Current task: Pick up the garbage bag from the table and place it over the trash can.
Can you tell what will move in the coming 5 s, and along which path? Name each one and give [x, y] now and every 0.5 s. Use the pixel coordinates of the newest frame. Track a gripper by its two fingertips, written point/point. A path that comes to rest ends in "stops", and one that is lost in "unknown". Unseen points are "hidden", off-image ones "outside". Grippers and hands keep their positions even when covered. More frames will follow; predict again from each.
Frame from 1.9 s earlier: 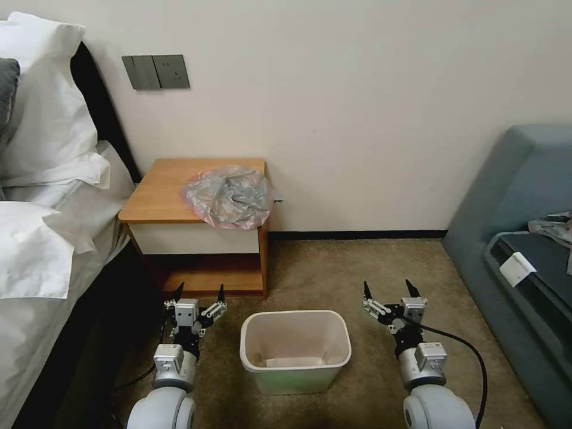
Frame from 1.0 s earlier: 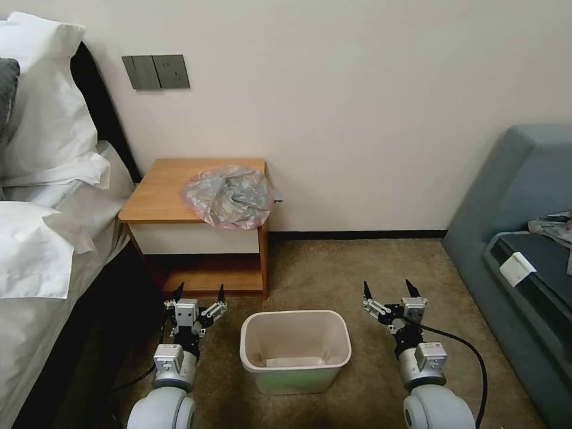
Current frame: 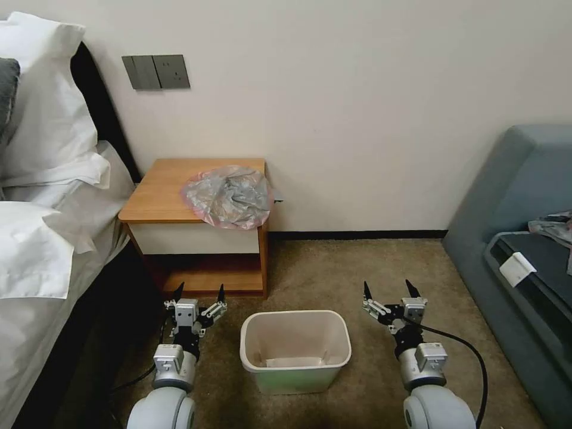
gray garbage bag with pink rim: [229, 197] [229, 197] [229, 197] [229, 197] [229, 197] [229, 197] [229, 197] [228, 197] [227, 197] [229, 201] [230, 224]
robot's left gripper: [184, 282]/[224, 284] [159, 275]/[210, 272] [143, 275]/[199, 272] [148, 271]/[203, 268] [155, 269]/[208, 267] [153, 268]/[206, 266] [152, 269]/[206, 266] [154, 268]/[208, 265] [149, 266]/[204, 262] stops
robot's right gripper: [406, 282]/[365, 283] [439, 275]/[387, 274] [413, 280]/[364, 279] [386, 257]/[350, 250] [353, 230]/[331, 215] [318, 212]/[311, 190] [294, 207]/[292, 183] [280, 205]/[278, 183] [275, 199]/[274, 189] [276, 194]/[276, 194] [286, 213]/[286, 212]

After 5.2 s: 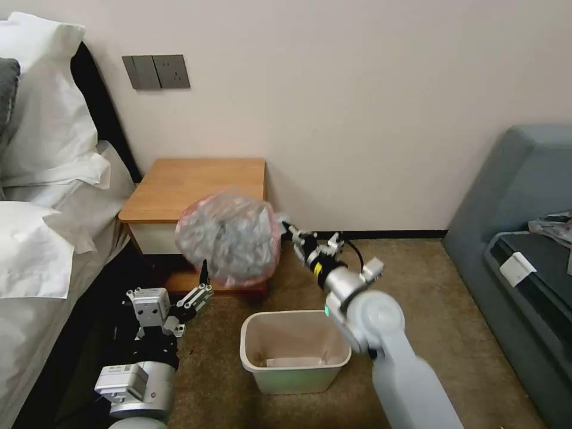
gray garbage bag with pink rim: [230, 238] [250, 289] [266, 332] [267, 340] [266, 342] [265, 344] stops
robot's left gripper: [153, 263]/[207, 259] [155, 260]/[209, 257] [157, 262]/[210, 259] [164, 267]/[214, 264] [166, 266]/[213, 262] [170, 269]/[215, 265] [175, 277]/[219, 273] [180, 289]/[223, 285] [194, 308]/[236, 304] [207, 325]/[248, 319] [215, 332]/[252, 325]
robot's right gripper: [281, 225]/[281, 225] [272, 274]/[272, 274] [306, 305]/[306, 305] [312, 315]/[312, 315] [312, 318]/[312, 318] [316, 327]/[316, 326] [331, 336]/[319, 322] [356, 315]/[328, 291] [367, 301]/[337, 281] [366, 302]/[336, 282] [362, 306]/[333, 286]

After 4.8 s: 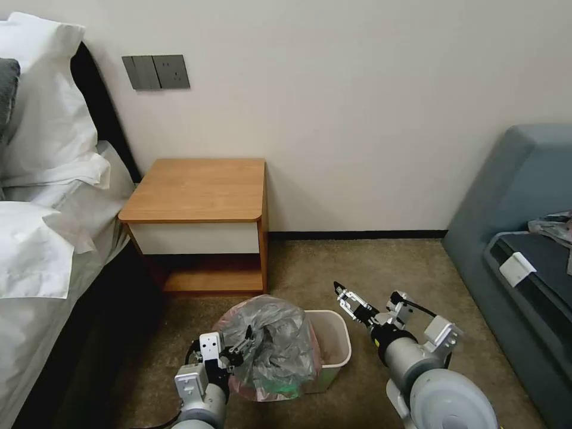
gray garbage bag with pink rim: [266, 348] [270, 347] [274, 346] [276, 346] [276, 346] [282, 344] [285, 343] [286, 342] [288, 343] [286, 340] [284, 329]
pale green trash can: [295, 350] [295, 350] [295, 350] [295, 350] [295, 350] [295, 350] [295, 350] [294, 349] [296, 350] [295, 346] [293, 331]
robot's left gripper: [213, 331]/[251, 324] [219, 333]/[256, 326] [230, 331]/[267, 327] [224, 322]/[262, 319] [223, 324]/[257, 320] [234, 328]/[263, 326] [239, 330]/[263, 328] [243, 334]/[267, 333] [242, 331]/[266, 330] [244, 333]/[255, 333] [249, 320]/[250, 320]
robot's right gripper: [363, 305]/[334, 284] [362, 308]/[333, 287] [365, 310]/[335, 288] [363, 311]/[334, 289] [361, 312]/[332, 290] [360, 313]/[331, 291] [361, 313]/[332, 292] [360, 314]/[331, 292] [359, 316]/[329, 295] [358, 318]/[329, 296] [342, 305]/[309, 296]

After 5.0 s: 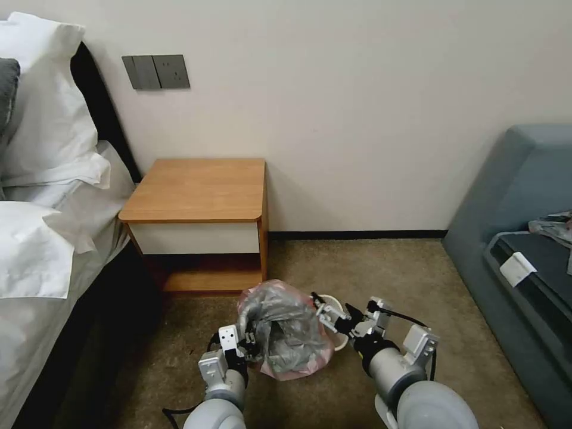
gray garbage bag with pink rim: [284, 329] [276, 315] [278, 314] [276, 311] [275, 307] [275, 307] [276, 306] [280, 302] [283, 298] [280, 298] [273, 296]
pale green trash can: [293, 331] [285, 314] [287, 311] [285, 309] [284, 307] [284, 305] [285, 305] [285, 304] [284, 303] [280, 298] [273, 298]
robot's left gripper: [249, 320]/[250, 320] [240, 304]/[241, 303] [241, 299]/[242, 299] [240, 297]/[241, 297] [238, 290]/[240, 290] [239, 290]/[241, 290] [240, 296]/[241, 296] [240, 299]/[241, 298] [238, 296]/[239, 296] [233, 294]/[234, 293] [228, 296]/[229, 296]
robot's right gripper: [342, 305]/[309, 296] [328, 296]/[292, 301] [322, 299]/[288, 304] [321, 294]/[289, 298] [316, 290]/[283, 293] [309, 289]/[284, 291] [297, 286]/[292, 287] [304, 258]/[304, 258] [323, 256]/[323, 256] [325, 261]/[325, 261] [329, 258]/[318, 256]

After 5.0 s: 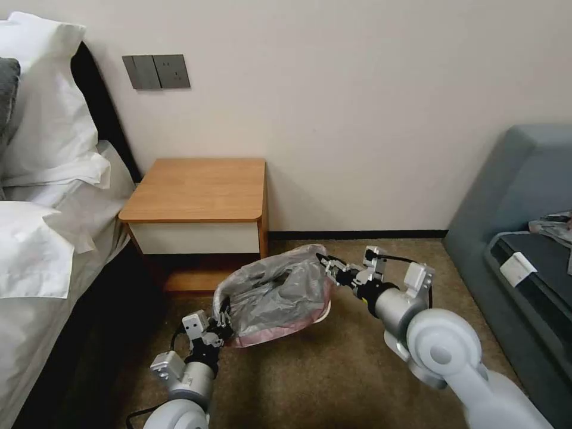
gray garbage bag with pink rim: [273, 296] [271, 291] [270, 289] [270, 287] [271, 287] [272, 287] [275, 285] [277, 282] [277, 279] [273, 284] [277, 292]
pale green trash can: [273, 298] [269, 294] [268, 291] [269, 289] [270, 289] [271, 289] [274, 286] [276, 283] [275, 280] [273, 285] [278, 294]
robot's left gripper: [228, 296]/[229, 296] [225, 296]/[226, 296] [225, 295]/[226, 294] [226, 295]/[227, 294] [227, 295]/[228, 294] [227, 295]/[228, 294] [230, 292]/[230, 291] [231, 288]/[232, 287] [232, 285]/[232, 285] [228, 284]/[229, 284] [235, 285]/[237, 285]
robot's right gripper: [329, 258]/[318, 256] [338, 255]/[321, 239] [325, 254]/[311, 236] [316, 247]/[310, 240] [315, 244]/[315, 244] [327, 255]/[327, 255] [328, 259]/[328, 259] [335, 263]/[335, 263] [344, 265]/[343, 264] [366, 266]/[352, 259] [327, 255]/[299, 277]

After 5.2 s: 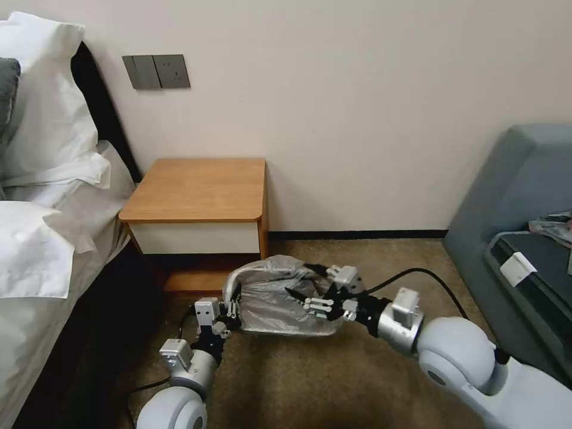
gray garbage bag with pink rim: [281, 297] [283, 294] [286, 293] [294, 300] [296, 303] [299, 305] [299, 306] [295, 305] [286, 303] [279, 309] [280, 322]
pale green trash can: [282, 298] [284, 296] [288, 295] [296, 302] [299, 304] [302, 306] [302, 307] [298, 305] [288, 304] [281, 311] [281, 324]
robot's left gripper: [239, 282]/[240, 282] [241, 275]/[242, 275] [244, 270]/[245, 270] [253, 273]/[254, 273] [256, 274]/[258, 274] [259, 274]/[260, 274] [260, 273]/[261, 273] [256, 272]/[257, 273] [245, 276]/[246, 276] [238, 293]/[239, 293] [236, 306]/[237, 306]
robot's right gripper: [305, 267]/[287, 291] [286, 295]/[283, 301] [287, 297]/[287, 298] [285, 303]/[285, 303] [283, 304]/[283, 304] [283, 301]/[283, 301] [284, 299]/[284, 299] [280, 298]/[279, 298] [279, 299]/[278, 299] [292, 295]/[292, 295] [339, 261]/[328, 267]

